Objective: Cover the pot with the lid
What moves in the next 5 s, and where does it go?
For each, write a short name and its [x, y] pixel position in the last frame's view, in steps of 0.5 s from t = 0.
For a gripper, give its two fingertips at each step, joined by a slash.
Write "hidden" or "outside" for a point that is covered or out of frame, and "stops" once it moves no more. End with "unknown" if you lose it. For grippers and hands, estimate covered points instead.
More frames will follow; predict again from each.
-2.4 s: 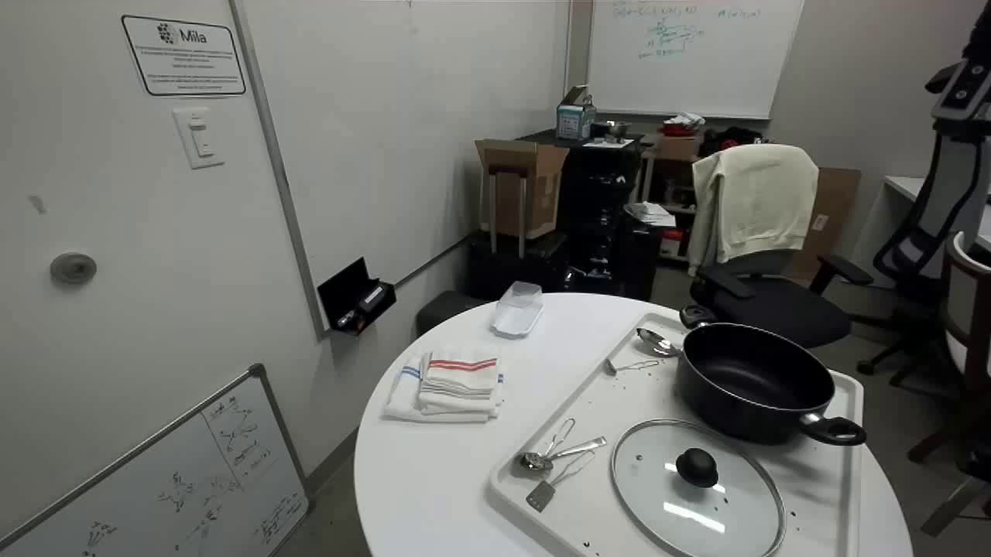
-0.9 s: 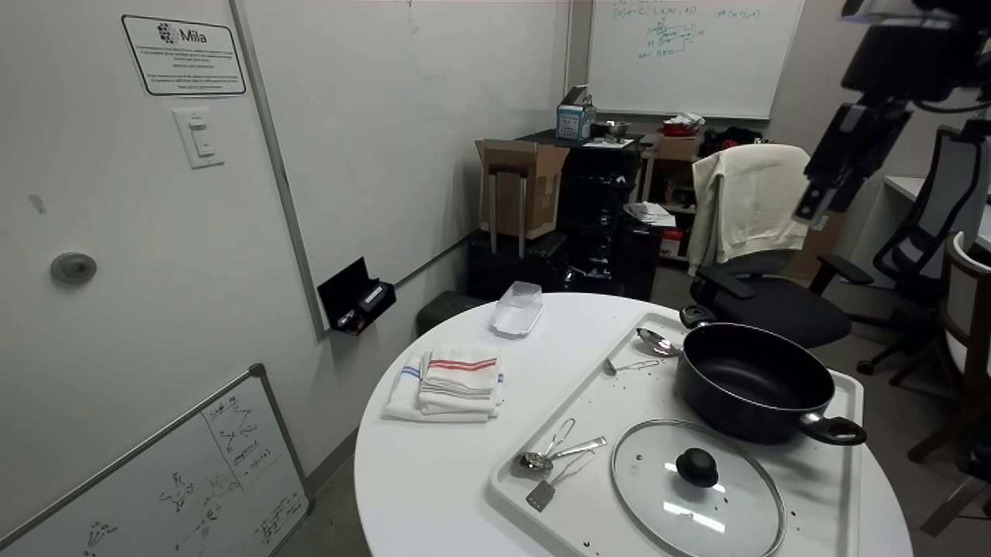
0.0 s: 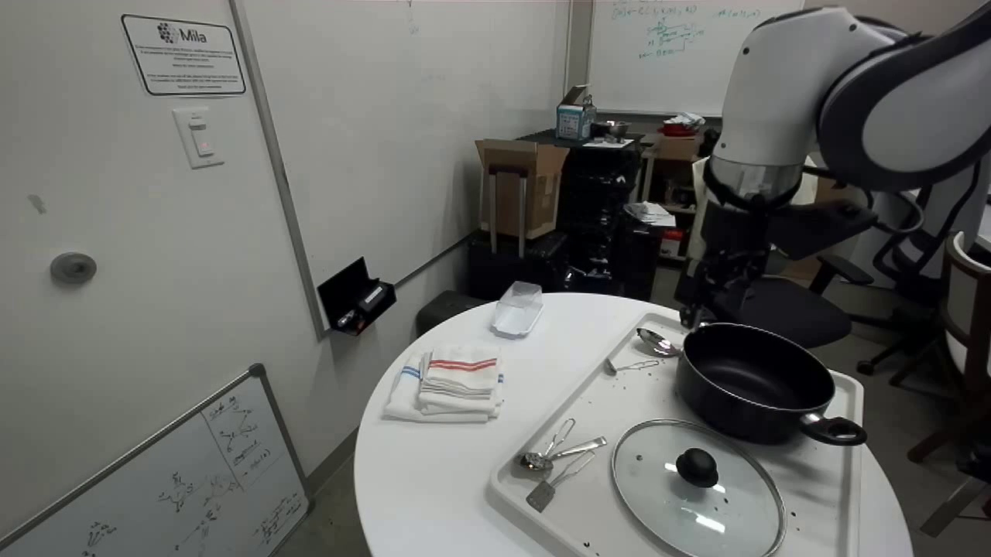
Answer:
glass lid with black knob: [697, 487] [697, 487] [697, 487] [697, 487] [697, 487] [697, 487] [697, 487] [701, 485] [709, 481] [717, 477] [731, 449]
gripper: [729, 308]/[689, 327] [715, 357]/[676, 379] [718, 405]/[681, 433] [710, 430]/[672, 458] [707, 443]/[667, 470] [709, 445]/[668, 471] [714, 448]/[674, 475] [712, 457]/[684, 476] [707, 458]/[686, 472] [722, 448]/[702, 464] [741, 418]/[722, 434]

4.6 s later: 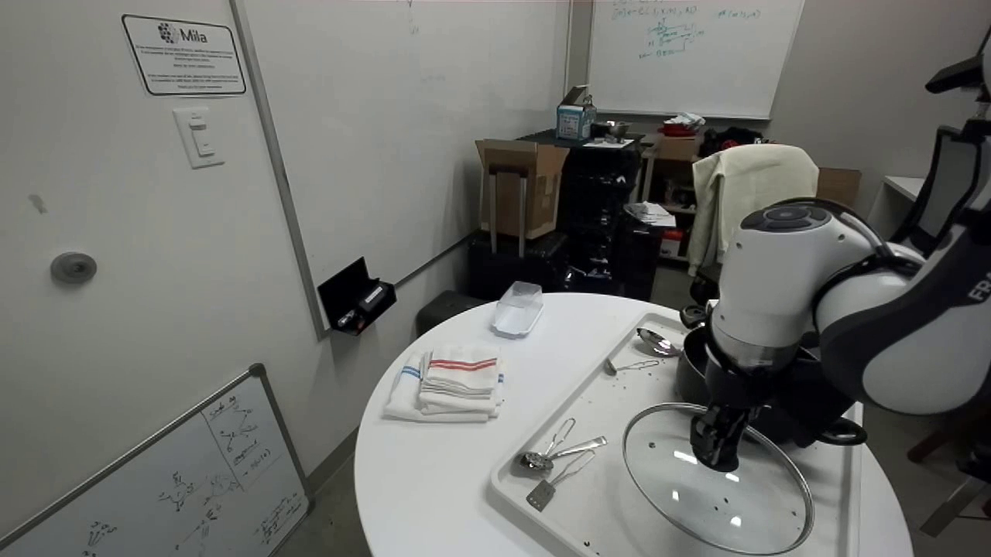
glass lid with black knob: [718, 477] [734, 442] [749, 407] [760, 378] [767, 361] [767, 356] [765, 357] [762, 359] stops
gripper: [726, 443]/[706, 459] [746, 412]/[726, 428] [760, 375]/[737, 387] [773, 355]/[746, 361] [782, 339]/[753, 341] [783, 335]/[753, 335] [780, 338]/[750, 337] [777, 339]/[748, 337] stops

